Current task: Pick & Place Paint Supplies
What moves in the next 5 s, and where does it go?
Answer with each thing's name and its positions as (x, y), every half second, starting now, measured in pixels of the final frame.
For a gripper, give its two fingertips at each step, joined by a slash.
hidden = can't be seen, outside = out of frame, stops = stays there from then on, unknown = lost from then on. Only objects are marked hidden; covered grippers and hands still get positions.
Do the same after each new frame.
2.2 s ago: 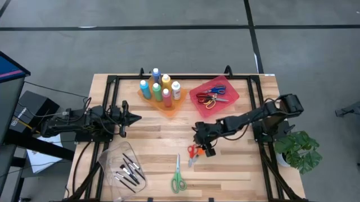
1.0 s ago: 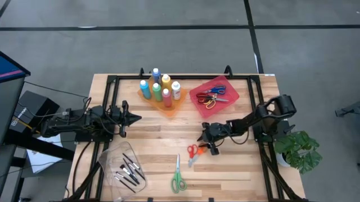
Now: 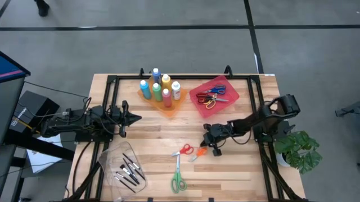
orange-handled scissors: (199, 154) (201, 150) (201, 126) (201, 102) (183, 103) (183, 103) (183, 103) (183, 104) (184, 104) stops
robot's right gripper: (200, 146)/(200, 146) (201, 142)/(201, 142) (228, 127)/(228, 127) (217, 94)/(217, 94) (217, 84)/(217, 84) (208, 96)/(208, 96) (184, 112)/(186, 108) (178, 115)/(183, 110) (179, 112)/(183, 108) (181, 114)/(181, 113) (181, 117)/(181, 116)

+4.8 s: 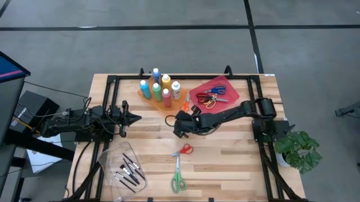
orange-handled scissors: (186, 104) hidden hidden hidden hidden hidden (183, 123) (183, 130) (182, 135) stops
robot's right gripper: (181, 117)/(181, 117) (185, 120)/(186, 115) (186, 114)/(186, 108) (187, 116)/(187, 110) (187, 116)/(187, 112) (190, 122)/(189, 122) (185, 128)/(185, 128) (188, 131)/(188, 131) (182, 137)/(181, 133) (179, 138)/(177, 133) (182, 136)/(181, 136)

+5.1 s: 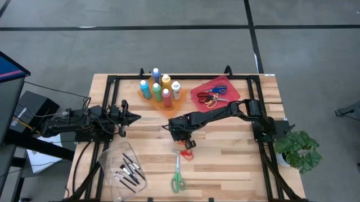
orange-handled scissors: (182, 136) (181, 136) (182, 131) (190, 119) (203, 104) (210, 97) (210, 100) (212, 101) stops
robot's right gripper: (182, 137)/(182, 136) (179, 134)/(179, 134) (176, 130)/(176, 130) (188, 118)/(188, 118) (201, 84)/(201, 84) (210, 86)/(210, 86) (207, 97)/(207, 97) (210, 100)/(210, 97) (205, 93)/(208, 86) (193, 121)/(195, 115) (186, 146)/(187, 138)

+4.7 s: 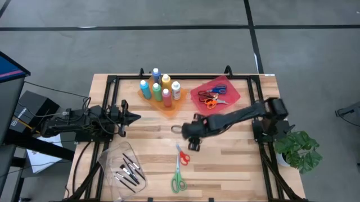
small red-handled scissors: (183, 156) (183, 156) (183, 156) (183, 156) (184, 155) (185, 155) (183, 141) (195, 113) (201, 98) (207, 90) (216, 93)
robot's right gripper: (190, 136)/(191, 129) (185, 151)/(187, 144) (186, 155)/(189, 148) (189, 156)/(192, 149) (192, 152)/(193, 150) (191, 147)/(191, 147) (188, 136)/(188, 136) (201, 111)/(201, 111) (210, 90)/(210, 90) (211, 89)/(211, 89) (215, 94)/(215, 94)

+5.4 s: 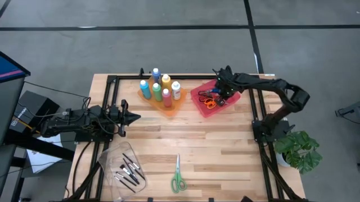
green-handled scissors: (178, 177) (178, 177) (178, 177) (178, 177) (178, 177) (178, 177) (179, 175) (184, 165) (188, 154) (191, 154) (199, 142)
robot's right gripper: (221, 96)/(221, 96) (221, 99)/(221, 98) (217, 95)/(221, 91) (194, 126)/(193, 119) (177, 166)/(172, 159) (173, 182)/(167, 177) (175, 182)/(170, 177) (186, 161)/(183, 157) (192, 154)/(191, 153) (192, 155)/(192, 155) (191, 150)/(191, 149)

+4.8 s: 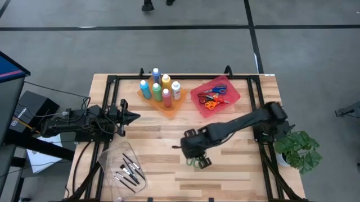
green-handled scissors: (193, 154) (207, 124) (213, 102) (213, 87) (210, 98) (210, 101) stops
robot's right gripper: (192, 154)/(191, 154) (201, 130)/(201, 130) (218, 81)/(219, 81) (210, 81)/(211, 80) (206, 95)/(207, 94) (205, 96)/(206, 94) (210, 87)/(211, 84) (237, 85)/(237, 85) (227, 103)/(227, 103) (222, 100)/(222, 100) (216, 132)/(216, 132)

